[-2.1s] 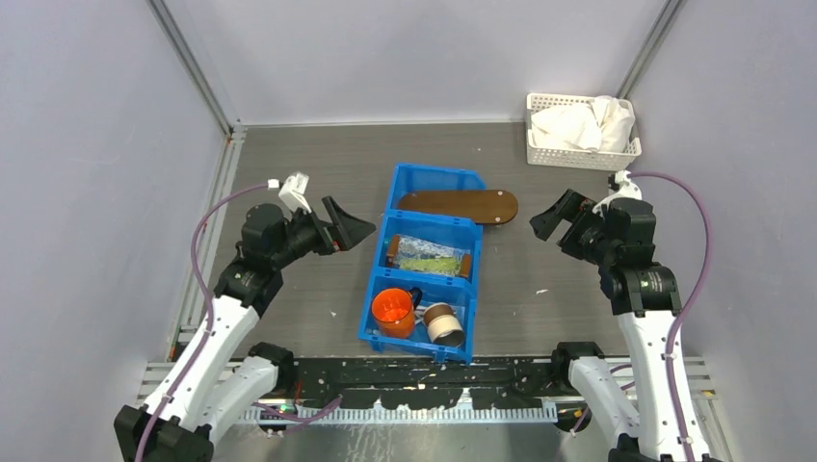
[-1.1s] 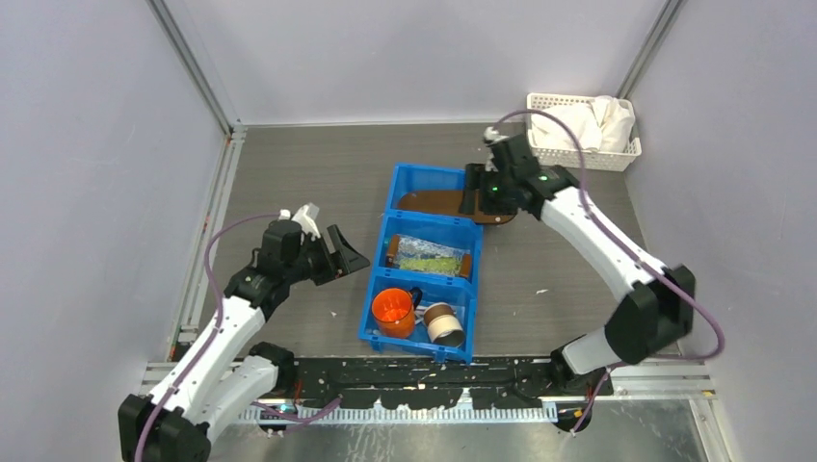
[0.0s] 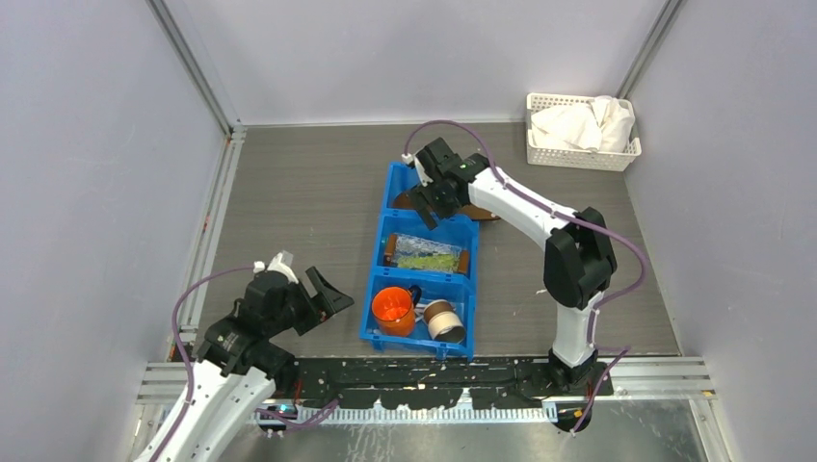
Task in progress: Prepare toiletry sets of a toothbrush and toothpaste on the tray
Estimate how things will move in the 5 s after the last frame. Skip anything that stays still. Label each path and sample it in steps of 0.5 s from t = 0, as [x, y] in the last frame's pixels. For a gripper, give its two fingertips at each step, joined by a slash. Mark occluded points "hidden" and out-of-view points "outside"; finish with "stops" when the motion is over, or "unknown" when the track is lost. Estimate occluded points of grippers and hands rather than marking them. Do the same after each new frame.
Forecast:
blue three-compartment bin: [425, 262] [398, 245] [411, 218] [446, 176] stops
oval wooden tray: [451, 204] [465, 218] [475, 213] [502, 193] [502, 193] [502, 193] [506, 189] [510, 185] [508, 186] [469, 228] [430, 270]
clear rack with wooden ends: [426, 255] [404, 238] [409, 218] [439, 175] stops
orange mug: [394, 310] [341, 259] [346, 219] [384, 161] stops
cream and brown cup: [444, 322] [372, 291] [364, 256] [384, 199] stops
white toothpaste tube with orange cap: [425, 272] [394, 250] [397, 225] [428, 180] stops
green toothpaste tube: [428, 263] [403, 244] [408, 222] [440, 184] stops
white toothpaste tube with teal cap: [428, 248] [414, 233] [423, 214] [456, 179] stops
robot's left gripper: [329, 315]/[351, 300] [329, 314]/[351, 298] [336, 279]/[364, 265] [348, 209]/[376, 199] [329, 219]/[359, 209] [339, 231]/[371, 218] [338, 234]/[370, 222] [338, 240]/[370, 228] [337, 241]/[369, 229] stops
robot's right gripper: [432, 225]/[457, 207] [428, 216]/[435, 211] [438, 203]/[446, 200] [465, 171]/[479, 170] [513, 184]/[534, 196] [514, 223]/[519, 242] [503, 208]/[502, 221] [498, 203]/[498, 206] [520, 202]/[522, 204] [488, 270]/[490, 272] [460, 287]/[462, 289]

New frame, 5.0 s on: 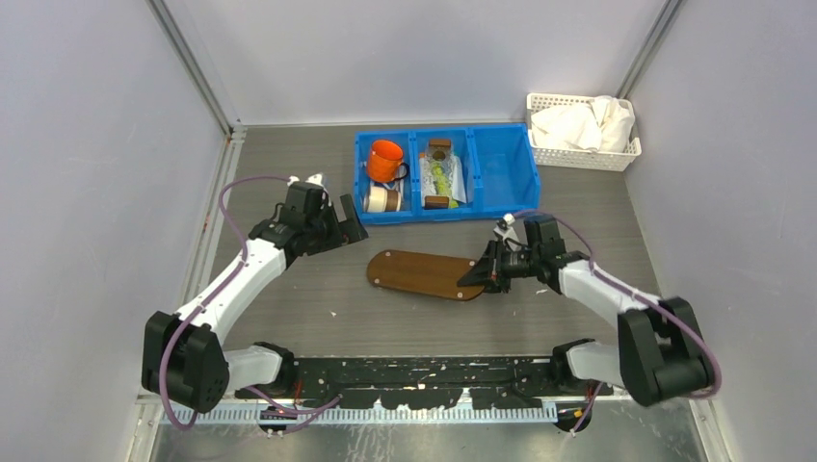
oval wooden tray: [426, 274] [416, 268] [411, 267] [412, 258] stops
robot's left gripper: [333, 244]/[365, 234] [332, 245]/[365, 235] [334, 244]/[366, 234] [336, 246]/[367, 236] [335, 245]/[366, 235] [334, 243]/[355, 237] [346, 247]/[363, 243] [349, 258]/[367, 255] [342, 249]/[367, 246] [344, 252]/[368, 250] [347, 242]/[372, 240]
robot's right gripper: [459, 284]/[460, 287] [452, 279]/[455, 282] [449, 279]/[455, 285] [450, 272]/[461, 282] [480, 266]/[509, 284] [475, 264]/[501, 268] [477, 267]/[501, 268] [477, 257]/[500, 259] [459, 206]/[491, 200] [454, 200]/[474, 179] [436, 159]/[458, 145]

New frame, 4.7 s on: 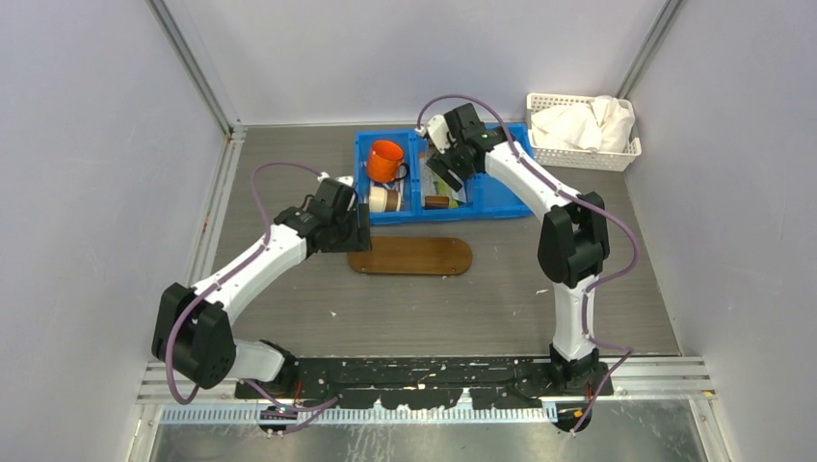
orange mug: [386, 161] [386, 161] [386, 161] [386, 161] [386, 161] [386, 161] [386, 161] [386, 161] [386, 161] [386, 161] [395, 144]
cream and brown cup: [383, 199] [383, 199] [383, 199] [383, 199] [383, 199] [383, 199] [383, 199] [383, 199] [383, 199] [383, 199] [378, 176]
robot's right gripper: [453, 184]/[471, 163] [435, 146]/[457, 141] [438, 167]/[462, 160] [451, 176]/[468, 160] [432, 188]/[443, 171] [433, 186]/[441, 171] [437, 178]/[445, 165] [434, 180]/[442, 166] [430, 191]/[437, 176] [433, 187]/[438, 177] [434, 175]/[435, 173]

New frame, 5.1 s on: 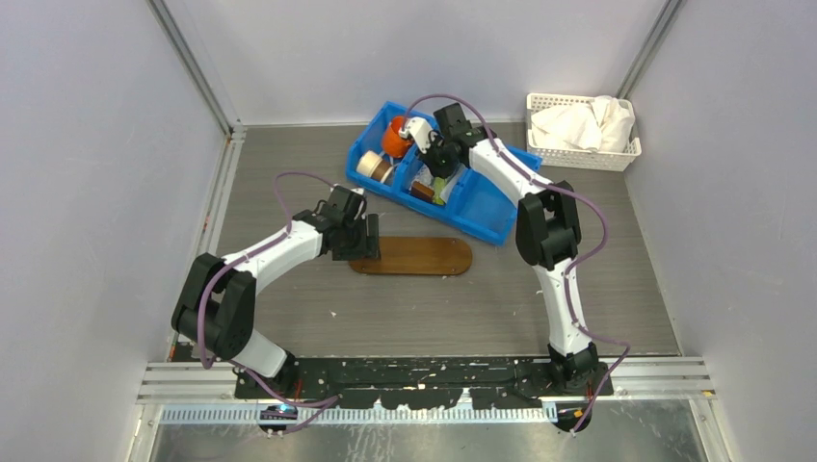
clear rack with wooden ends: [435, 170] [438, 165] [413, 151] [430, 178] [425, 218] [420, 240] [418, 246] stops
robot's left gripper: [356, 257]/[379, 256] [355, 255]/[378, 253] [351, 254]/[374, 252] [327, 255]/[354, 249] [317, 263]/[345, 256] [316, 269]/[344, 261] [316, 272]/[344, 264] stops
robot's right gripper: [435, 173]/[436, 171] [437, 166]/[438, 163] [414, 144]/[417, 141] [428, 174]/[432, 173] [417, 213]/[421, 213] [410, 237]/[414, 236] [408, 241]/[412, 241] [406, 240]/[410, 240] [401, 241]/[405, 241] [395, 243]/[411, 243] [401, 227]/[431, 226]

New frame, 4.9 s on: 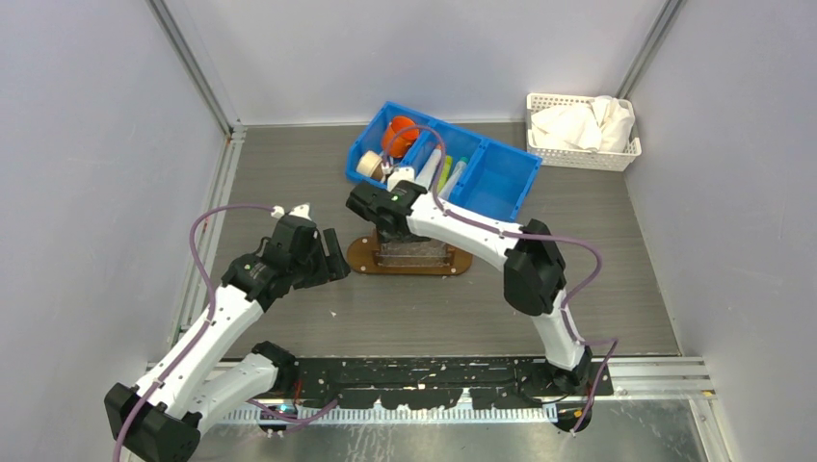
blue three-compartment bin: [443, 172] [443, 172] [443, 172] [438, 173] [426, 176] [414, 183] stops
orange mug: [400, 137] [400, 137] [400, 137] [394, 139] [377, 150] [357, 169] stops
cream and brown cup: [375, 167] [375, 167] [375, 167] [372, 170] [362, 186] [350, 207] stops
white toothpaste tube with orange cap: [426, 171] [426, 171] [426, 171] [423, 172] [411, 177] [398, 188] stops
green toothpaste tube: [439, 180] [439, 180] [439, 180] [436, 179] [425, 184] [413, 192] stops
white toothpaste tube with teal cap: [452, 181] [452, 181] [452, 181] [449, 180] [441, 184] [428, 189] stops
robot's left gripper: [320, 275]/[347, 268] [322, 275]/[349, 269] [320, 275]/[347, 268] [320, 275]/[347, 268] [320, 275]/[347, 268] [319, 275]/[346, 269] [327, 223]/[343, 219] [337, 219]/[346, 218] [330, 203]/[349, 201] [336, 199]/[351, 198] [350, 189]/[351, 189]
robot's right gripper: [396, 235]/[423, 234] [509, 186]/[540, 199] [511, 203]/[539, 214] [512, 208]/[516, 209] [506, 199]/[510, 200] [495, 191]/[499, 191] [498, 173]/[526, 176] [501, 175]/[527, 180] [490, 194]/[513, 197] [489, 202]/[511, 205] [490, 203]/[511, 206]

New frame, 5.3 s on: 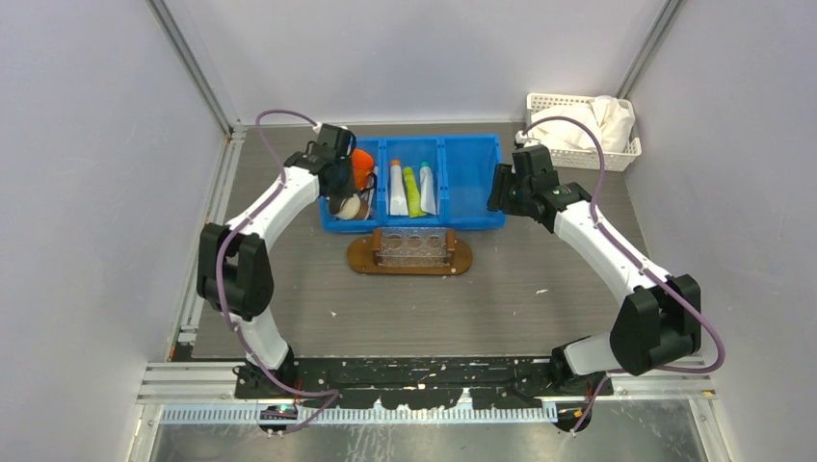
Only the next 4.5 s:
cream and brown cup: [345, 205] [340, 207] [316, 236] [311, 252] stops
robot's left gripper: [347, 194]/[348, 194] [336, 192]/[337, 192] [314, 219]/[315, 219] [313, 248]/[314, 248] [319, 248]/[333, 247] [302, 233]/[337, 224] [306, 245]/[339, 236] [333, 192]/[363, 185] [343, 168]/[366, 165] [338, 183]/[358, 180]
robot's right gripper: [489, 203]/[510, 206] [488, 202]/[507, 205] [481, 204]/[501, 207] [473, 208]/[493, 210] [461, 210]/[485, 211] [387, 157]/[405, 151] [368, 190]/[383, 179] [403, 172]/[429, 160] [423, 216]/[448, 208] [436, 221]/[460, 214]

